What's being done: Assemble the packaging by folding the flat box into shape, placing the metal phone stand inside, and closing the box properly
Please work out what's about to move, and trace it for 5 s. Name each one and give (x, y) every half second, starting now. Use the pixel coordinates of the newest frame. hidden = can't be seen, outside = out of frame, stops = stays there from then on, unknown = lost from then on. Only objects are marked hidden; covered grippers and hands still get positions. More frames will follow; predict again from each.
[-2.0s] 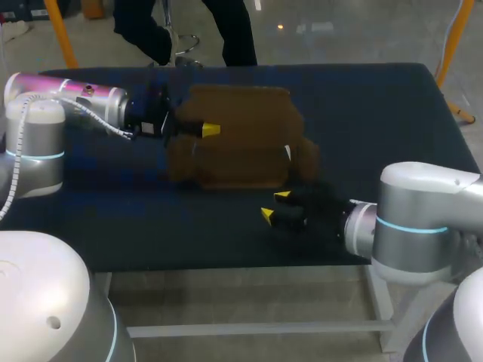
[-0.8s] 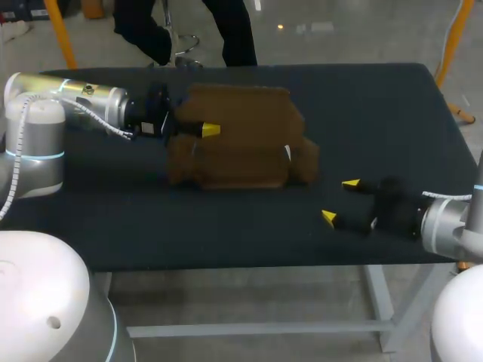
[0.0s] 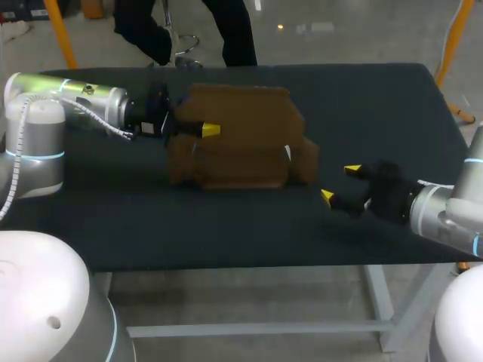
robot's right gripper: (341, 182) (329, 173) (321, 167) (312, 164) (308, 165) (304, 170) (297, 175) (288, 179) (281, 180) (289, 185) (303, 191)

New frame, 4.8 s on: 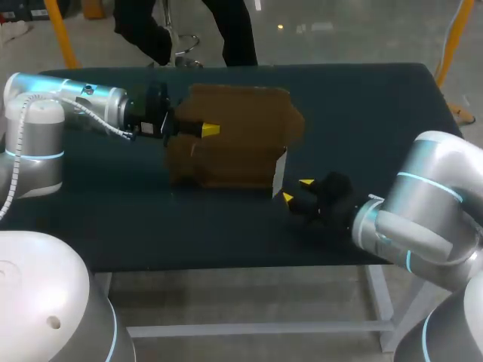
robot's right gripper: (298, 191) (311, 187) (304, 176) (295, 170) (288, 169) (287, 170) (285, 169) (283, 169) stops

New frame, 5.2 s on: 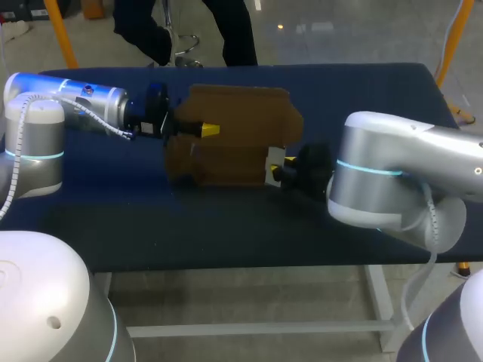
brown cardboard box: (234, 137) (234, 137) (234, 137) (234, 137) (233, 137) (235, 141) (244, 153) (256, 157) (269, 159) (282, 161) (285, 153)
robot's left gripper: (213, 127) (213, 127) (213, 127) (213, 127) (212, 127) (217, 127) (213, 130) (204, 141) (194, 141) (183, 146) (173, 151)
robot's right gripper: (283, 165) (283, 166) (282, 165) (280, 163) (281, 162) (283, 162) (288, 163) (298, 162) (305, 162) stops

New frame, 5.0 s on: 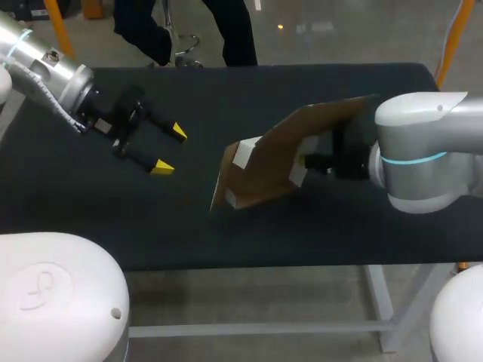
brown cardboard box: (285, 153) (289, 147) (291, 140) (285, 137) (279, 133) (273, 136) (268, 142) (265, 150) (262, 158) (260, 162) (259, 164)
robot's left gripper: (173, 151) (172, 151) (167, 158) (169, 158) (165, 160) stops
robot's right gripper: (305, 160) (309, 161) (316, 162) (316, 163) (316, 167) (320, 180) (320, 179) (322, 185) (315, 193) (313, 197) (311, 195)

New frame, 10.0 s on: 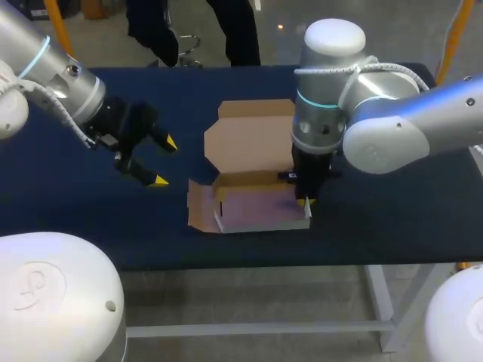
robot's left gripper: (165, 164) (176, 154) (174, 167) (168, 168) (169, 184) (178, 191) (186, 199) (195, 199) (208, 189) (213, 186) (195, 184)

